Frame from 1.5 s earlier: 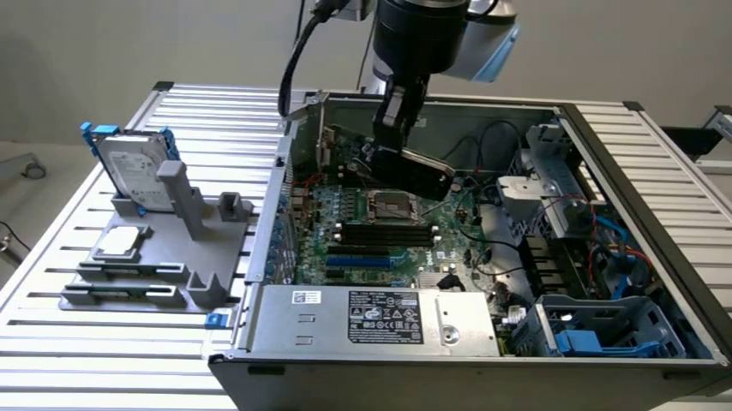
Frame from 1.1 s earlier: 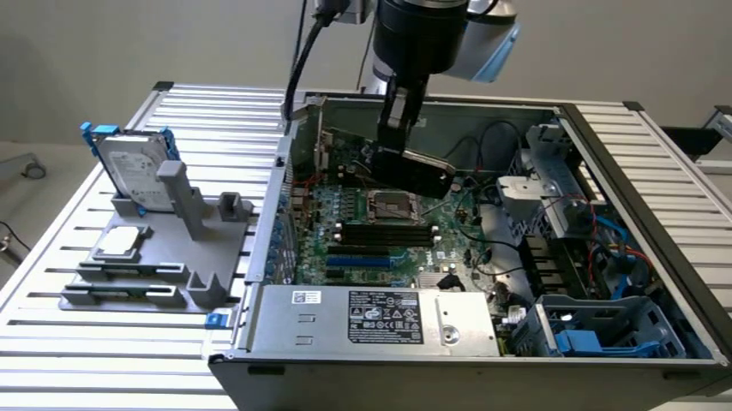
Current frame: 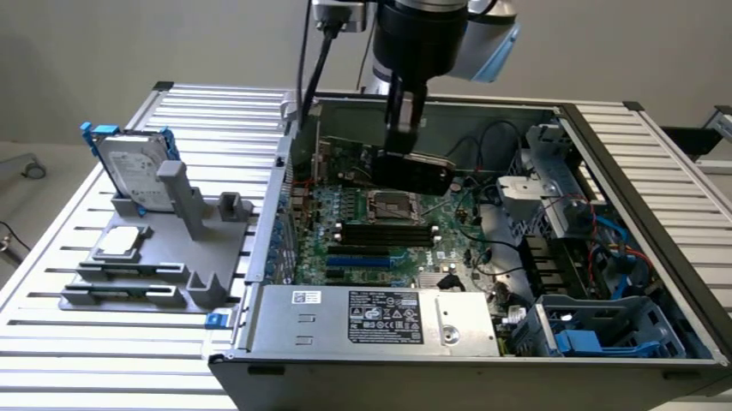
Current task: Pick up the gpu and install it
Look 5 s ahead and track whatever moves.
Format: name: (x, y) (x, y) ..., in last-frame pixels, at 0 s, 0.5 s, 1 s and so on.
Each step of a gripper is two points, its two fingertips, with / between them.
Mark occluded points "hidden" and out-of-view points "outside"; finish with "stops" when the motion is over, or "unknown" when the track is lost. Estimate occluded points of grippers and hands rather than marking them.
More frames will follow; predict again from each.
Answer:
graphics card with black cooler: (385, 166) (385, 168) (385, 171) (385, 175) (385, 180) (384, 186) (381, 192) (379, 198) (375, 203) (373, 207) (372, 211)
gripper: (392, 153)/(391, 163) (391, 155)/(391, 165) (390, 157)/(391, 167) (391, 161)/(392, 171) (392, 167)/(393, 177) (391, 173)/(392, 183) (389, 179)/(390, 189) (384, 184)/(385, 194) (378, 189)/(379, 199) (378, 195)/(378, 205) (377, 204)/(378, 215)

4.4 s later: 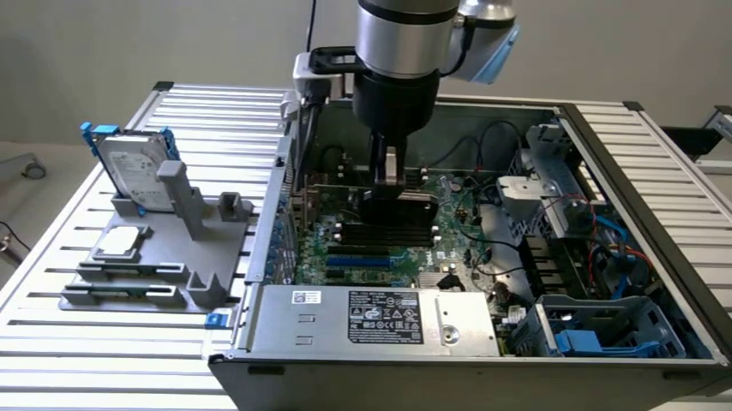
graphics card with black cooler: (373, 207) (372, 210) (371, 213) (370, 216) (370, 220) (369, 223) (367, 227) (367, 229) (366, 232) stops
gripper: (378, 193)/(379, 203) (377, 203)/(378, 213) (377, 206)/(377, 216) (377, 206)/(377, 216) (376, 206)/(377, 216) (375, 209)/(375, 220) (373, 214)/(374, 224) (372, 219)/(372, 229) stops

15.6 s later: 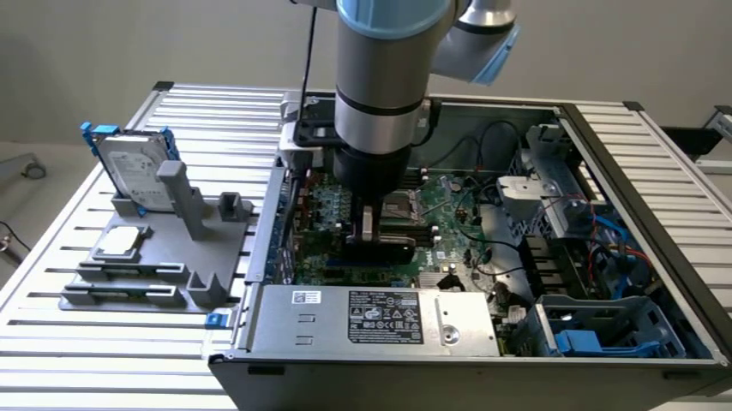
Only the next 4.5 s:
gripper: (360, 236)/(360, 247) (359, 237)/(360, 247) (359, 237)/(360, 247) (359, 233)/(360, 249) (360, 226)/(360, 241) (360, 216)/(361, 231) (361, 220)/(361, 224) stops

